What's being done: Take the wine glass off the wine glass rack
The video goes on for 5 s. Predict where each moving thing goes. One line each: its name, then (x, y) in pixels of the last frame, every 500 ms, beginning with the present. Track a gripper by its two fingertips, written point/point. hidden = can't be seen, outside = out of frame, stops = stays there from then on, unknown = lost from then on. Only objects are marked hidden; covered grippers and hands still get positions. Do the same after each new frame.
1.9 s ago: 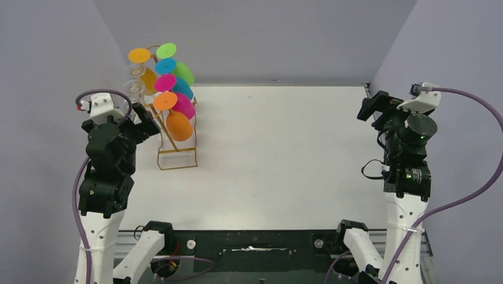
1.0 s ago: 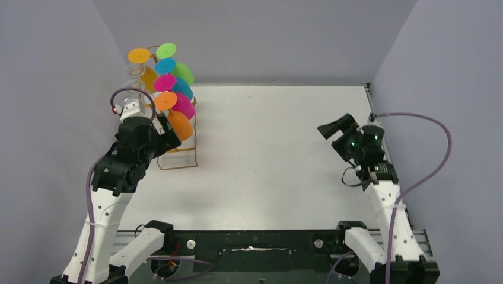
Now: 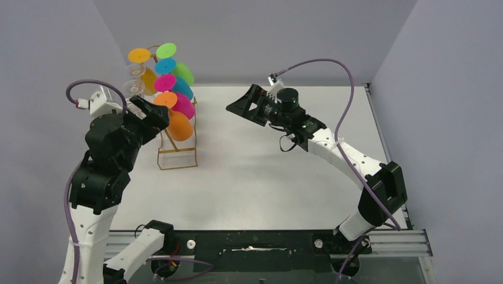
orange wine glass: (175, 118) (175, 118) (175, 118) (175, 118) (177, 117) (175, 118) (175, 119) (176, 117) (180, 115) (186, 116) (208, 130)
robot's left gripper: (148, 120)/(167, 107) (148, 101)/(162, 89) (152, 109)/(162, 98) (156, 106)/(162, 99) (158, 104)/(160, 101) (159, 102)/(159, 102) (161, 101)/(161, 101) (163, 99)/(163, 99) (169, 98)/(169, 98) (177, 99)/(177, 99) (203, 122)/(203, 122)
robot's right gripper: (228, 107)/(241, 114) (242, 113)/(257, 121) (260, 111)/(276, 119) (265, 113)/(283, 122) (269, 112)/(287, 122) (270, 111)/(287, 122) (270, 112)/(288, 122) (271, 112)/(288, 122) (271, 112)/(288, 122) (272, 112)/(289, 122) (269, 121)/(286, 126)

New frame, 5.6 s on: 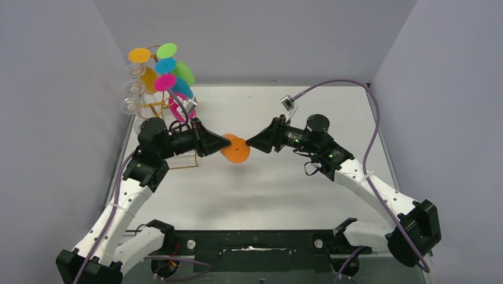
orange wine glass: (235, 147) (238, 149) (240, 149) (240, 150) (240, 151) (240, 151) (243, 154) (245, 156) stops
robot's left gripper: (231, 142)/(231, 142) (233, 143)/(233, 143) (234, 143)/(234, 143) (234, 146)/(238, 148) (240, 149)/(240, 149) (236, 166)/(236, 166) (232, 178)/(232, 178) (236, 187)/(236, 187) (235, 185)/(235, 185) (232, 186)/(232, 186) (231, 185)/(231, 185)
robot's right gripper: (247, 142)/(252, 139) (245, 144)/(245, 144) (245, 144)/(245, 144) (249, 139)/(249, 139) (250, 140)/(250, 140) (257, 137)/(268, 129) (300, 117)/(311, 121) (263, 124)/(271, 124) (251, 139)/(255, 140) (250, 142)/(251, 142) (249, 142)/(249, 142)

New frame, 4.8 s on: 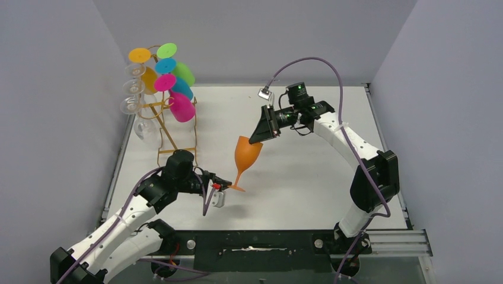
orange wine glass: (246, 159) (252, 156) (262, 152) (277, 145) (292, 138) (301, 133) stops
robot's left gripper: (232, 185)/(232, 185) (233, 182)/(232, 189) (231, 170)/(235, 194) (217, 153)/(233, 162) (214, 155)/(232, 159) (212, 158)/(230, 161) (215, 137)/(234, 140) (184, 94)/(201, 90) (155, 75)/(174, 69) (148, 88)/(165, 80) (154, 90)/(168, 83)
robot's right gripper: (249, 142)/(249, 142) (249, 142)/(249, 142) (270, 136)/(270, 136) (308, 125)/(308, 125) (294, 124)/(294, 124) (294, 122)/(298, 121) (289, 115)/(304, 115) (291, 124)/(309, 129) (287, 124)/(303, 130) stops

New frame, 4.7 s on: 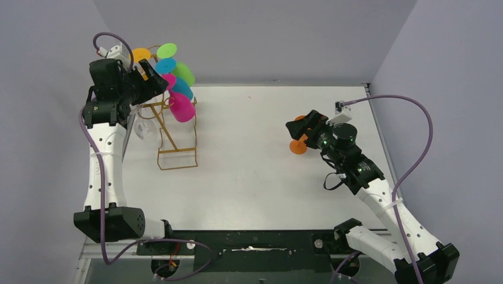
pink wine glass: (176, 100) (176, 100) (179, 99) (177, 100) (175, 100) (172, 99) (166, 97) (170, 93) stops
robot's left gripper: (151, 90)/(167, 83) (156, 89)/(168, 83) (159, 88)/(168, 83) (159, 87)/(166, 81) (159, 86)/(163, 82) (160, 86)/(162, 85) (162, 84)/(162, 84) (166, 81)/(166, 81) stops

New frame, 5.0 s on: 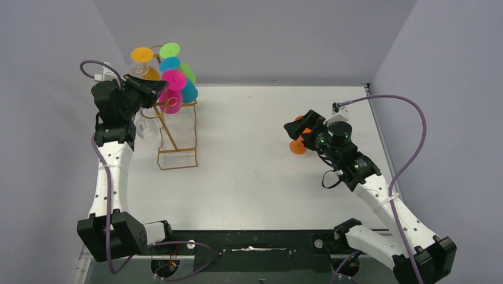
pink wine glass: (172, 93) (174, 93) (176, 93) (190, 96) (214, 106) (237, 128) (247, 140) (251, 142) (250, 143) (248, 145) (246, 161)
robot's left gripper: (167, 81)/(167, 81) (169, 82)/(169, 82) (169, 80)/(169, 80) (177, 83)/(177, 83) (220, 96)/(220, 96) (239, 135)/(239, 135) (242, 141)/(242, 141) (241, 142)/(242, 142) (246, 153)/(246, 154) (248, 157)/(248, 157) (242, 184)/(242, 184)
robot's right gripper: (286, 126)/(301, 134) (287, 125)/(301, 134) (287, 126)/(302, 135) (287, 126)/(302, 135) (288, 122)/(302, 130) (271, 127)/(281, 127) (250, 139)/(253, 138) (250, 139)/(250, 139) (250, 140)/(250, 140) (248, 143)/(252, 137) (277, 125)/(294, 122)

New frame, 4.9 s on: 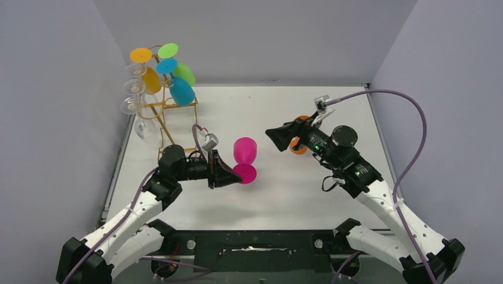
pink wine glass: (245, 159) (249, 168) (249, 173) (250, 172) (251, 171) (252, 168) (260, 157) (279, 141) (280, 134) (278, 129) (277, 129)
robot's left gripper: (243, 179)/(243, 179) (238, 199)/(238, 199) (237, 202)/(237, 202) (236, 200)/(236, 200) (236, 199)/(236, 199) (235, 195)/(234, 202) (231, 173)/(235, 194) (202, 147)/(220, 156) (202, 148)/(221, 156) (203, 153)/(221, 159) (202, 153)/(220, 159)
robot's right gripper: (267, 130)/(283, 124) (281, 127)/(294, 129) (249, 148)/(256, 150) (252, 153)/(254, 154) (253, 150)/(253, 150) (251, 153)/(251, 153) (254, 149)/(255, 149) (268, 133)/(269, 133) (270, 124)/(270, 123) stops

